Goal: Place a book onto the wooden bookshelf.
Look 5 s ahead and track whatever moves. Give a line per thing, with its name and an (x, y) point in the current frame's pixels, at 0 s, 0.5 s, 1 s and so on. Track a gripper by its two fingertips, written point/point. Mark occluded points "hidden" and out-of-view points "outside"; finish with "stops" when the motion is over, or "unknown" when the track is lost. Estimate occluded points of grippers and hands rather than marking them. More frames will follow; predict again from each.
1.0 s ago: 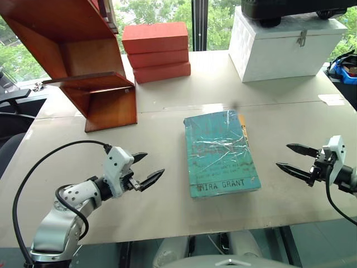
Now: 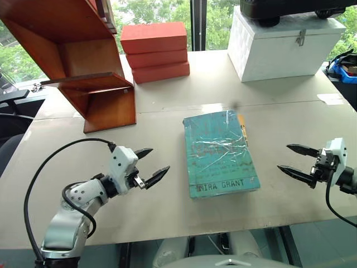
teal book: (217, 152) (216, 153) (211, 154) (201, 156) (202, 156) (203, 155) (194, 73) (144, 39) (106, 50) (86, 66) (77, 68)
left gripper: (153, 149)/(170, 166) (154, 148)/(165, 171) (143, 139)/(149, 167) (152, 145)/(158, 165) (177, 161)/(175, 164) (189, 162)/(186, 165) (178, 98)/(176, 103) (136, 37)/(137, 45) (104, 45)/(105, 54) (89, 61)/(90, 70) (73, 60)/(78, 77)
right gripper: (286, 146)/(277, 166) (270, 138)/(260, 154) (243, 145)/(242, 150) (247, 142)/(243, 153) (267, 132)/(263, 162) (272, 133)/(270, 166) (280, 102)/(273, 130) (268, 73)/(259, 94) (262, 60)/(253, 79) (260, 64)/(252, 82) (259, 70)/(252, 88)

